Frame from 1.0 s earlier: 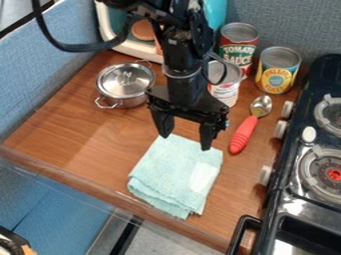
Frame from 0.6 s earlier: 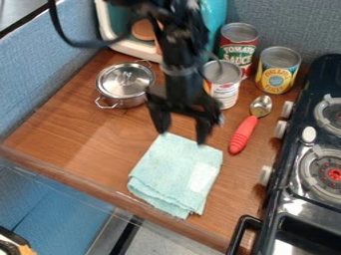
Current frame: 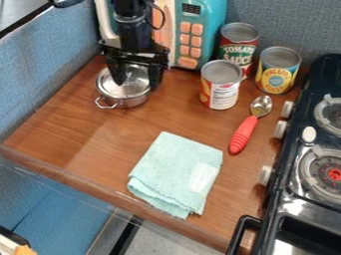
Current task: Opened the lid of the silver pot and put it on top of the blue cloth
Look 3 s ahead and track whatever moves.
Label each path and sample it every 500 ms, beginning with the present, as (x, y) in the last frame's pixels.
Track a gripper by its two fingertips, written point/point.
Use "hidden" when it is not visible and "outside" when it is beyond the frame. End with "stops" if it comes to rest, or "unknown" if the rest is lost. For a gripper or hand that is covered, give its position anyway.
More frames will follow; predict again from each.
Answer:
silver pot lid: (125, 80) (125, 80) (125, 80) (126, 81) (127, 79) (153, 88) (172, 124)
black robot gripper: (119, 84)/(154, 89) (114, 79)/(146, 85) (111, 73)/(140, 79) (120, 79)/(133, 82) (124, 79)/(132, 81) (148, 89)/(157, 92) (167, 126)/(176, 129)

